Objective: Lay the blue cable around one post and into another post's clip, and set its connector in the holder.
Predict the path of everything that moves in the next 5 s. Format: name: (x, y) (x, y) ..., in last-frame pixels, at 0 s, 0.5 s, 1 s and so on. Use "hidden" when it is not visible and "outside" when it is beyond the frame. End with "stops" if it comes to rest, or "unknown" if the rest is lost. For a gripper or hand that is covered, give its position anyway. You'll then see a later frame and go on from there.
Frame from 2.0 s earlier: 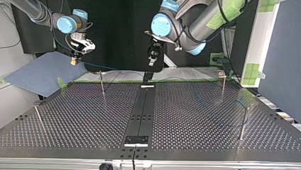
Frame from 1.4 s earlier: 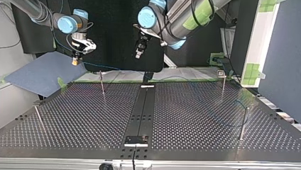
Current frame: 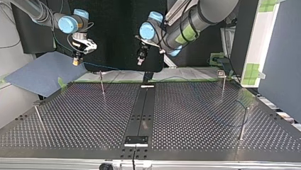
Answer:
robot's left gripper: (139, 62) (140, 60) (140, 62) (138, 62) (136, 66) (136, 71) (138, 73) (140, 73) (138, 73) (137, 73) (136, 72)

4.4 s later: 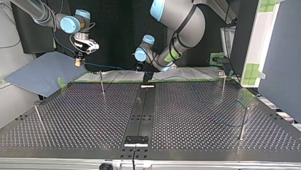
robot's right gripper: (80, 63) (79, 63) (79, 63) (78, 63) (79, 63) (77, 63) (76, 63) (76, 63) (74, 63) stops

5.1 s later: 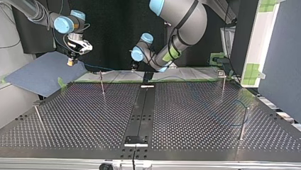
robot's left gripper: (132, 70) (133, 71) (134, 71) (134, 71) (135, 71) (137, 70) stops
robot's right gripper: (73, 62) (73, 62) (74, 62) (76, 62) (78, 62) stops

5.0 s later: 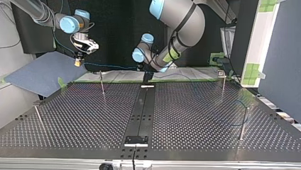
blue cable: (180, 75) (178, 74) (176, 73) (174, 73) (173, 74) (173, 76) (172, 77) (172, 78) (171, 80) (170, 82) (169, 84)
robot's left gripper: (138, 70) (132, 72) (129, 70) (124, 68) (124, 71) (123, 73) (124, 74) (125, 75) (125, 79) (125, 80) (128, 83)
robot's right gripper: (80, 63) (78, 63) (69, 60) (65, 62) (63, 63) (60, 64) (59, 65) (59, 67) (58, 69) (60, 71) (57, 77)

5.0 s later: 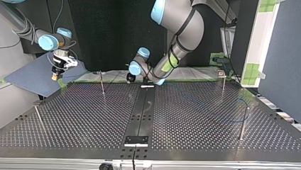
blue cable: (169, 84) (170, 86) (168, 86) (169, 85) (169, 83) (169, 80) (169, 79) (168, 77) stops
robot's left gripper: (128, 83) (129, 88) (130, 89) (130, 87) (128, 83) (124, 82) (124, 74) (119, 63) (110, 63) (110, 63) (113, 64)
robot's right gripper: (57, 77) (60, 79) (58, 83) (58, 83) (60, 82) (60, 81) stops

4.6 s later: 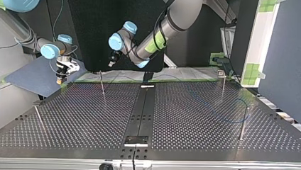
robot's left gripper: (111, 63) (113, 64) (113, 64) (114, 64) (114, 63) (114, 65) (114, 68) (122, 77) (127, 79) (134, 81) (146, 82)

